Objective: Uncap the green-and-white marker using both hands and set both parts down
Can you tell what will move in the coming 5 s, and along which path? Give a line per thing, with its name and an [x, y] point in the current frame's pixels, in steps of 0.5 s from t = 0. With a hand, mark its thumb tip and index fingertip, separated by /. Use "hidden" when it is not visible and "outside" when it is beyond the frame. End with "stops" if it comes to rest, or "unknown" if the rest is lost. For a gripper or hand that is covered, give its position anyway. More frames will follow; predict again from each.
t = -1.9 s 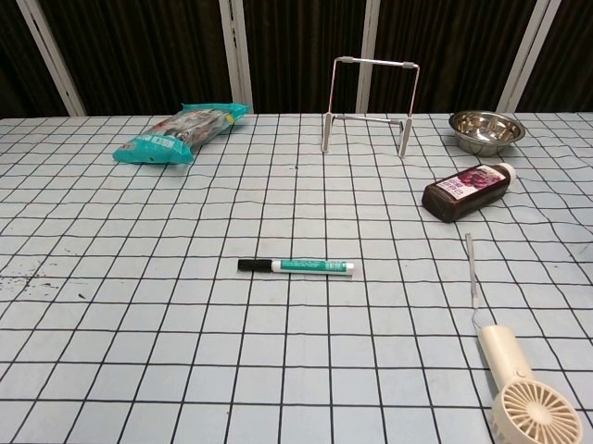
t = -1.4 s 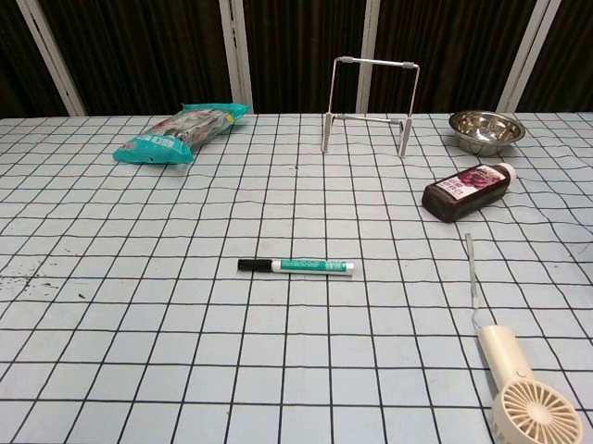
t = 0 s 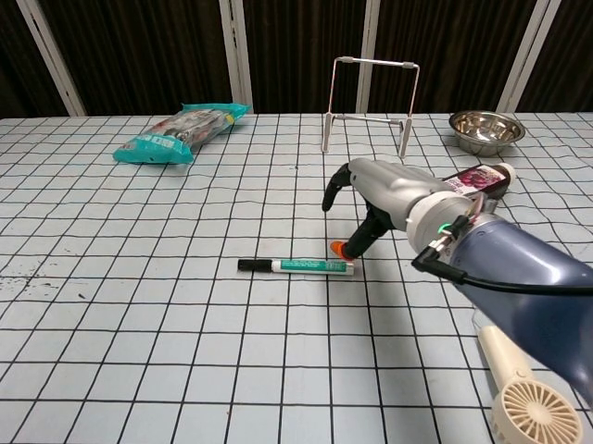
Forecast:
green-and-white marker: [307, 266] [307, 266] [307, 267] [307, 269] [305, 268] [307, 233] [281, 186] [220, 163] [151, 154] [135, 139] [143, 139]
black marker cap: [255, 265] [255, 265] [255, 266] [255, 267] [254, 264] [247, 225] [203, 180] [134, 159] [65, 151] [48, 135] [55, 136]
right robot hand: [334, 245]/[325, 208] [332, 266]/[327, 241] [327, 281]/[324, 259] [321, 278]/[322, 261] [319, 278]/[321, 261] [319, 244]/[324, 225] [297, 199]/[302, 176] [240, 177]/[246, 152] [172, 166]/[182, 142] [156, 152]/[169, 129] [166, 151]/[177, 129]

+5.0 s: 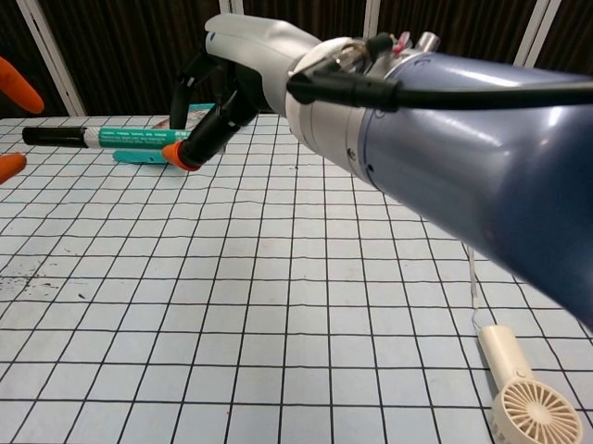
green-and-white marker: [143, 139] [144, 140] [153, 142] [162, 141] [201, 155] [273, 191] [315, 211] [336, 221] [376, 237] [393, 246] [395, 247]
black marker cap: [55, 136] [57, 135] [69, 141] [60, 140] [31, 150] [0, 191] [80, 223] [133, 246] [139, 237] [137, 241] [136, 242]
left robot hand: [22, 160]/[39, 108] [60, 156]/[70, 117] [76, 158]/[79, 127] [64, 154]/[63, 126] [46, 147]/[45, 118] outside [73, 224]/[78, 189] [75, 222]/[82, 149] outside outside outside
right robot hand: [166, 151]/[177, 129] [166, 152]/[178, 130] [175, 153]/[187, 131] [185, 153]/[197, 130] [224, 168]/[235, 146] [293, 203]/[301, 183] [334, 223]/[340, 204] [354, 232]/[360, 215] [390, 247]/[395, 231] [430, 256]/[428, 209] outside

